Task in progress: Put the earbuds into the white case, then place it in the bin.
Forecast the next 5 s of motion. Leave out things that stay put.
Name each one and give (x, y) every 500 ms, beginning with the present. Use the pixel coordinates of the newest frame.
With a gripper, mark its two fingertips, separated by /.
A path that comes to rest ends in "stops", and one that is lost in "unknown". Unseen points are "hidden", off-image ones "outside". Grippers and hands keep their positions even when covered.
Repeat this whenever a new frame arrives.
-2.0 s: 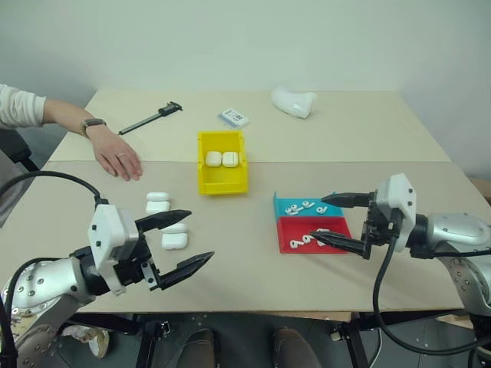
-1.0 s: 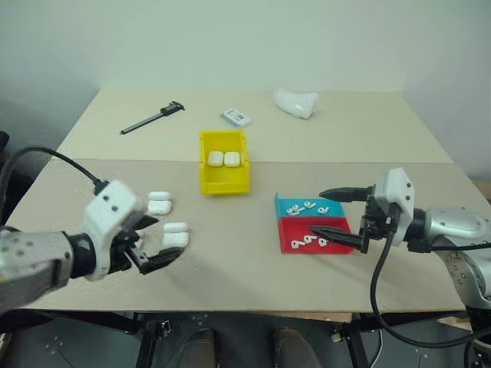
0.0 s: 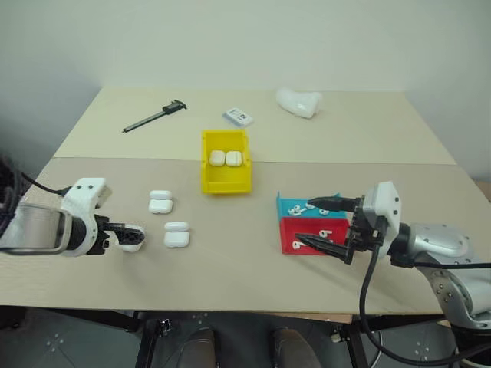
white earbud charging case: (130, 240) (130, 240) (134, 236) (101, 212) (193, 159) (252, 188) (269, 220) (276, 224) (273, 221) (272, 216) (277, 199)
white earbud: (323, 241) (323, 241) (323, 241) (323, 241) (323, 241) (323, 241) (323, 241) (323, 241) (325, 244) (324, 229) (316, 168)
left gripper: (139, 232)/(144, 237) (140, 238)/(149, 249) (139, 236)/(147, 244) (111, 216)/(120, 221) (194, 157)/(209, 177) (255, 180)/(261, 215) (273, 209)/(274, 246) (279, 211)/(282, 248) (276, 209)/(280, 245) (275, 204)/(280, 240) (279, 190)/(286, 223)
right gripper: (308, 202)/(295, 235) (307, 205)/(295, 241) (305, 210)/(297, 248) (310, 211)/(302, 248) (328, 211)/(322, 248) (336, 222)/(331, 258) (323, 232)/(323, 254) (322, 233)/(325, 253) (323, 240)/(325, 250) (322, 226)/(322, 234) (316, 163)/(309, 172)

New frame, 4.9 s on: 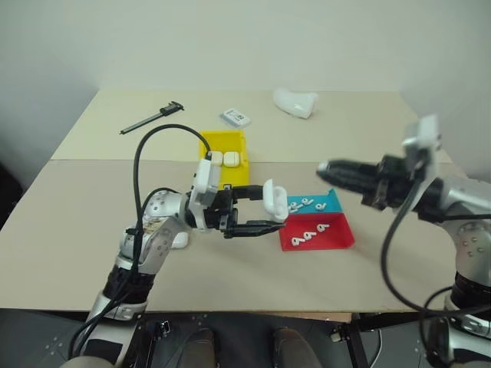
white earbud charging case: (275, 201) (285, 189) (284, 191) (282, 189) (269, 184) (250, 176) (244, 179) stops
white earbud: (322, 168) (289, 166) (288, 173) (287, 180) (273, 177) (253, 168) (248, 170) stops
left gripper: (277, 192)/(285, 225) (285, 182)/(294, 215) (285, 184)/(294, 215) (283, 182)/(294, 212) (269, 177)/(280, 207) (249, 170)/(263, 199) (244, 172)/(258, 200) stops
right gripper: (322, 163)/(316, 172) (290, 163)/(282, 172) (289, 168)/(281, 177) (290, 169)/(278, 190) (318, 147)/(303, 171) (307, 176)/(307, 201) (316, 190)/(321, 206) (321, 198)/(325, 209) (325, 203)/(330, 212) (323, 203)/(327, 213) (320, 205)/(325, 213)

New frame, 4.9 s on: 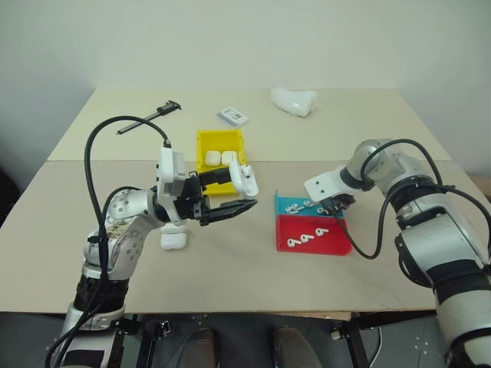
white earbud charging case: (243, 179) (243, 180) (243, 180) (243, 180) (243, 180) (244, 181) (247, 180) (255, 173) (268, 168) (273, 167) (273, 167)
white earbud: (246, 171) (246, 172) (246, 173) (246, 173) (246, 173) (247, 173) (251, 172) (259, 165) (271, 159) (277, 158) (277, 159)
white earbud: (322, 211) (322, 211) (322, 211) (322, 211) (322, 212) (322, 212) (319, 200) (316, 159) (302, 145) (284, 163) (280, 171)
left gripper: (242, 173)/(258, 202) (242, 174)/(257, 202) (242, 174)/(257, 202) (242, 174)/(257, 202) (242, 174)/(257, 202) (243, 175)/(258, 203) (246, 174)/(261, 202) (254, 168)/(269, 196) (267, 163)/(281, 190) (273, 162)/(287, 190) (273, 163)/(287, 190)
right gripper: (320, 205)/(325, 213) (321, 205)/(325, 214) (321, 206)/(325, 214) (321, 207)/(325, 215) (320, 208)/(324, 215) (320, 209)/(323, 215) (316, 197)/(318, 204) (316, 151)/(315, 158) (305, 134)/(301, 140) (286, 153)/(282, 159) (286, 170)/(279, 181)

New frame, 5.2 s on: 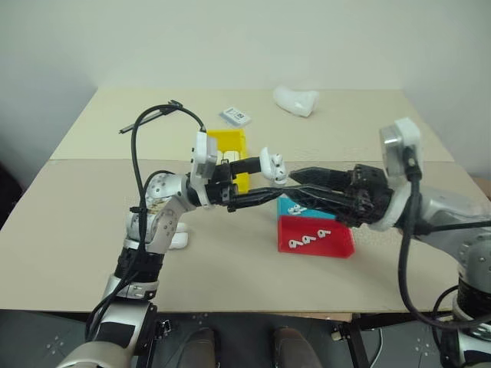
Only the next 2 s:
white earbud charging case: (273, 167) (288, 185) (263, 181) (238, 177) (216, 176)
white earbud: (280, 172) (292, 189) hidden hidden hidden
left gripper: (273, 163)/(287, 190) (287, 179)/(301, 202) (259, 160)/(279, 178) (230, 140)/(256, 153) (204, 117)/(236, 132)
right gripper: (289, 175)/(281, 190) (252, 173)/(247, 178) (265, 173)/(262, 177) (279, 173)/(276, 176) (291, 174)/(288, 177)

